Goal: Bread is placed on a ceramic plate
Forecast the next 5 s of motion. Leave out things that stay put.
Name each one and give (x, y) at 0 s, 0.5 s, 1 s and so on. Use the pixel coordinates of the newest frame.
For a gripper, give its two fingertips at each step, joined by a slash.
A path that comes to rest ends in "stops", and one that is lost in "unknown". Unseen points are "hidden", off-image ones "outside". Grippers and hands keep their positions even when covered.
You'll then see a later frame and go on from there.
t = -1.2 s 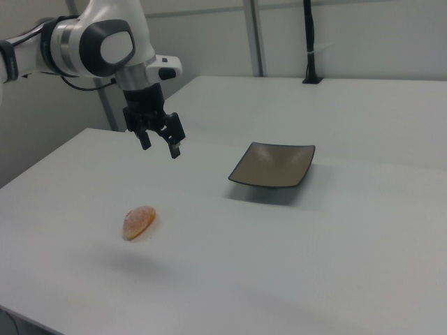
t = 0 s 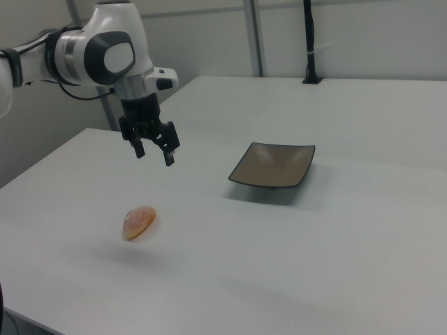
bread roll: (139, 223) (139, 223) (139, 223) (139, 222) (140, 219) (142, 216) (156, 203) (190, 175) (223, 147) (244, 145) (252, 150)
gripper: (171, 164)/(144, 157) (157, 171)/(132, 164) (146, 192)/(122, 185) (146, 213)/(123, 208) (148, 221)/(130, 218) (144, 220)/(135, 219) (158, 197)/(149, 195) (204, 155)/(196, 151) (229, 144)/(222, 138) (248, 144)/(241, 137) (256, 153)/(249, 145)

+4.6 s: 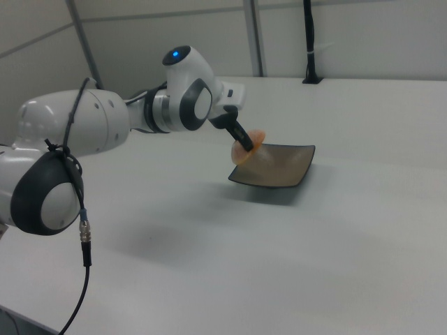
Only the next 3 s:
bread roll: (248, 147) (254, 151) (261, 158) (269, 166) stops
gripper: (251, 148)/(244, 141) (257, 154)/(250, 145) (261, 155)/(251, 142) (262, 156)/(248, 139) (258, 157)/(243, 141) (236, 159)/(218, 147) (193, 161)/(169, 153)

